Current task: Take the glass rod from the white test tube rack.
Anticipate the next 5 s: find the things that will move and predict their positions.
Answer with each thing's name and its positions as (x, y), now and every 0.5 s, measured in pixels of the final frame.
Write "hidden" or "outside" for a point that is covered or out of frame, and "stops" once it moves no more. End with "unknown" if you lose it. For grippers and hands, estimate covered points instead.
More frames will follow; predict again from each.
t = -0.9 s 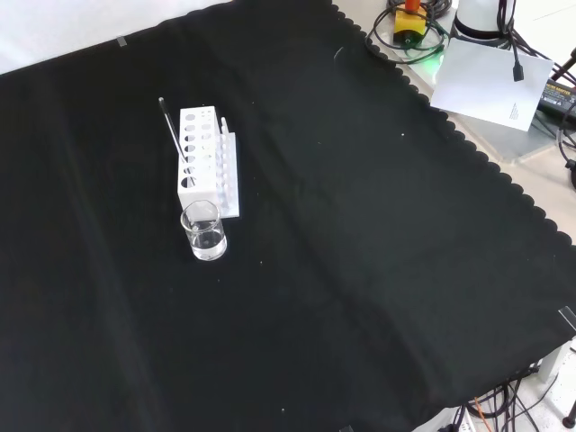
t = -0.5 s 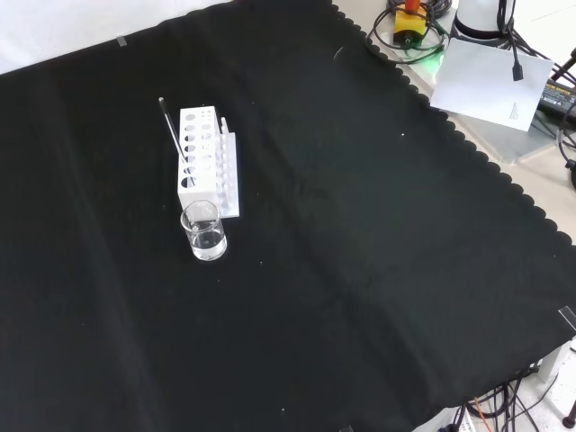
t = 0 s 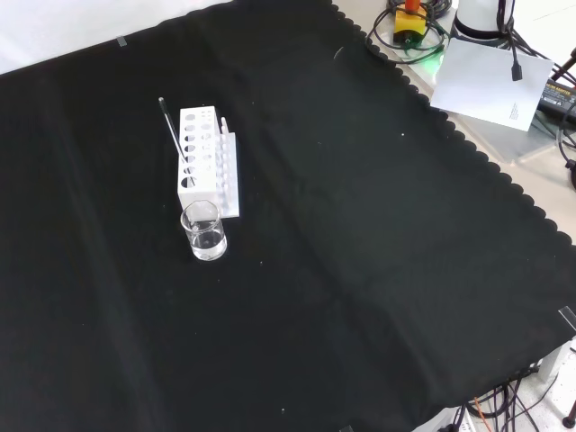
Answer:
robot's hand: outside outside outside outside (196, 29) (184, 65) (166, 95) (159, 107) (165, 112) (170, 110) (169, 107)

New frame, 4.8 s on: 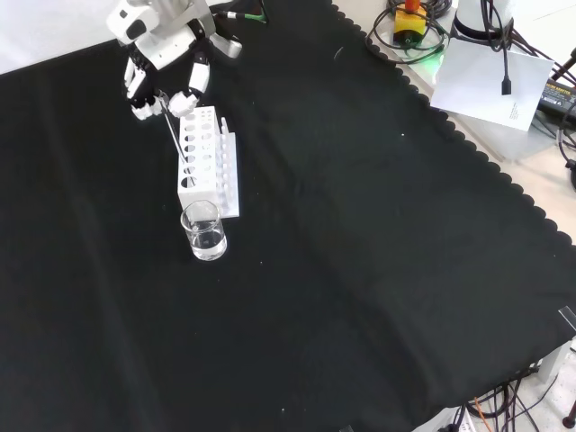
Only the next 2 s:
glass rod: (179, 146) (179, 145) (179, 145) (179, 133) (178, 114)
robot's hand: (170, 108) (170, 109) (171, 107) (175, 100) (180, 56)

